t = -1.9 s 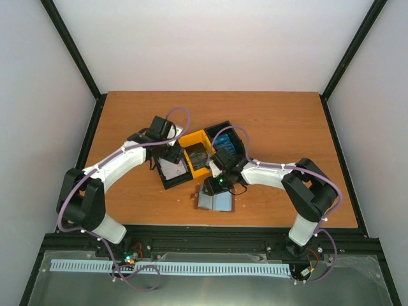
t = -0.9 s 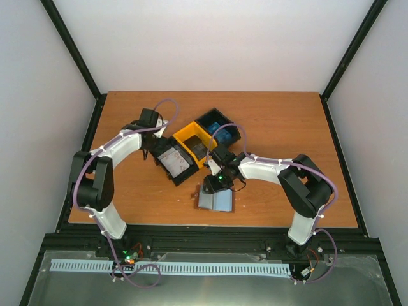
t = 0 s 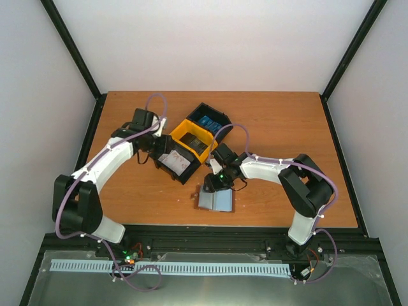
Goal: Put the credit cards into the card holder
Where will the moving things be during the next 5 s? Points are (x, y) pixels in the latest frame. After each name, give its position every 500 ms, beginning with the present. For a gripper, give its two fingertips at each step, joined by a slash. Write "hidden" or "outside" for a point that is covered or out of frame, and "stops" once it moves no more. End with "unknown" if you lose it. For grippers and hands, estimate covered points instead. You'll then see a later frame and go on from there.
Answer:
robot's left gripper: (163, 145)/(175, 146) (175, 160)/(182, 161) (175, 159)/(182, 161) (178, 161)/(182, 162) (179, 162)/(183, 163) (178, 161)/(183, 162) (179, 163)/(184, 164) (180, 163)/(184, 163) (182, 161)/(184, 162) (184, 163)/(186, 163) (182, 170)/(185, 169)
robot's right gripper: (204, 191)/(212, 189) (204, 189)/(212, 189) (203, 188)/(211, 187) (202, 183)/(211, 182) (197, 176)/(206, 175) (195, 175)/(203, 174) (193, 175)/(202, 174) stops

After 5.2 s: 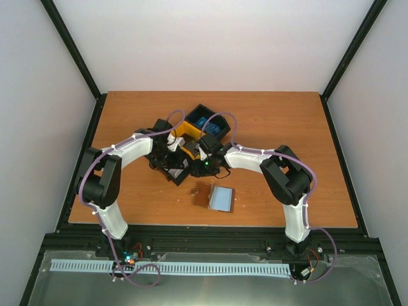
white credit card with red pattern: (177, 165) (175, 162) (174, 153) (175, 136) (178, 129) (180, 128) (183, 129) (184, 131) stops
white credit card with red pattern: hidden (175, 161) (174, 153) (175, 136) (178, 129) (180, 128) (183, 129) (184, 131) stops
robot's left gripper: (182, 168)/(184, 168) (175, 161)/(175, 161) (174, 152)/(174, 152) (173, 133)/(173, 133) (174, 127)/(174, 127) (172, 130)/(174, 129) (171, 129)/(172, 128) (172, 131)/(173, 130) (173, 132)/(173, 131) (173, 132)/(173, 132) (175, 135)/(175, 135)
robot's right gripper: (191, 174)/(200, 174) (192, 173)/(201, 172) (187, 157)/(199, 156) (178, 141)/(188, 143) (178, 131)/(180, 132) (182, 129)/(182, 129) (187, 129)/(187, 129) (186, 131)/(186, 131) (185, 132)/(185, 132) stops

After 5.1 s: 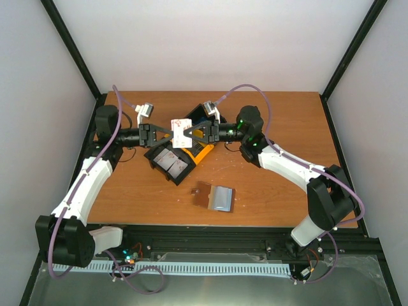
white credit card with red pattern: (181, 133) (182, 133) (178, 131) (180, 136) (201, 182) (199, 194) (196, 199) (196, 199) (195, 198) (195, 193) (196, 190)
white credit card with red pattern: (182, 133) (184, 134) (186, 135) (220, 150) (237, 189) (237, 195) (232, 196) (223, 196) (214, 195) (212, 194) (210, 193)
robot's left gripper: (175, 135)/(175, 135) (175, 134)/(175, 134) (172, 131)/(172, 131) (175, 138)/(175, 138) (200, 184)/(200, 184) (195, 196)/(195, 196) (193, 199)/(193, 199) (193, 199)/(193, 199) (192, 196)/(192, 196) (190, 186)/(190, 186) (193, 191)/(193, 191)
robot's right gripper: (184, 134)/(184, 134) (185, 134)/(185, 134) (188, 134)/(188, 134) (221, 150)/(221, 150) (240, 191)/(240, 191) (240, 195)/(240, 195) (235, 194)/(235, 194) (228, 193)/(228, 193) (214, 193)/(214, 193) (209, 192)/(209, 192) (210, 193)/(210, 193)

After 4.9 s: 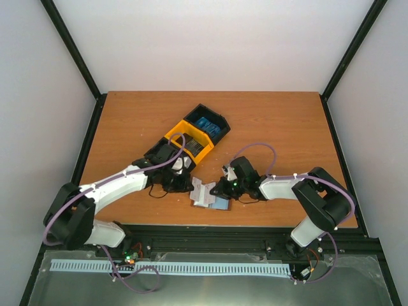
white credit card with red pattern: (196, 189) (195, 195) (194, 196) (193, 196) (193, 196) (193, 196) (193, 195) (198, 194) (206, 193) stops
white credit card with red pattern: (210, 193) (215, 194) (215, 194) (212, 194) (212, 194) (216, 196) (216, 194) (220, 196) (227, 200) (227, 200) (230, 199)
robot's left gripper: (193, 189)/(193, 189) (191, 195)/(191, 195) (190, 195)/(190, 195) (190, 196)/(190, 196) (190, 196)/(190, 196) (189, 195)/(189, 195) (189, 195)/(189, 195) (196, 192)/(196, 192) (203, 192)/(203, 192) (203, 195)/(203, 195) (204, 192)/(204, 192)
robot's right gripper: (210, 193)/(210, 193) (215, 194)/(215, 195) (216, 194)/(216, 194) (212, 194)/(212, 194) (210, 194)/(211, 194) (219, 196)/(219, 197) (214, 193)/(214, 193) (223, 195)/(224, 195) (228, 199)/(228, 199) (228, 200)/(228, 200) (234, 192)/(234, 192)

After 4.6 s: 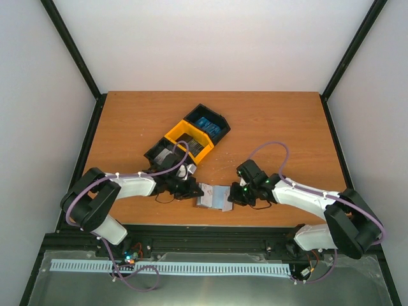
robot's left gripper: (203, 194)/(203, 194) (204, 192)/(204, 192) (205, 195)/(205, 195) (206, 196)/(206, 196) (209, 197)/(209, 197) (208, 199)/(212, 197) (203, 199)/(208, 197) stops
robot's right gripper: (229, 199)/(229, 199) (235, 194)/(235, 194) (235, 197)/(236, 197) (233, 197)/(234, 197) (232, 197)/(232, 197) stops

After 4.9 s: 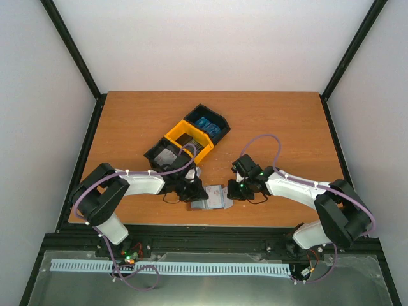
white credit card with red pattern: (214, 197) (213, 197) (212, 197) (212, 197) (212, 197) (211, 197) (211, 196) (208, 195) (202, 195) (195, 197) (192, 198)
white credit card with red pattern: (228, 198) (226, 195) (225, 192) (224, 191) (223, 191) (222, 191) (221, 192) (218, 191) (211, 194) (205, 195) (203, 193)
robot's left gripper: (207, 198)/(208, 198) (201, 196)/(206, 194) (190, 202)/(194, 201) (191, 202)/(194, 201) (192, 202)/(194, 201) (192, 202)/(194, 202) (193, 202)/(195, 202) (193, 202)/(195, 202) (192, 198)/(194, 197) (186, 194)/(188, 193) (188, 196)/(191, 195)
robot's right gripper: (228, 196)/(229, 196) (233, 187)/(234, 187) (226, 187)/(226, 187) (223, 189)/(223, 189) (224, 190)/(224, 190) (226, 189)/(226, 189) (222, 191)/(223, 191) (218, 191)/(218, 191) (211, 192)/(211, 192) (203, 194)/(203, 194) (207, 191)/(207, 191)

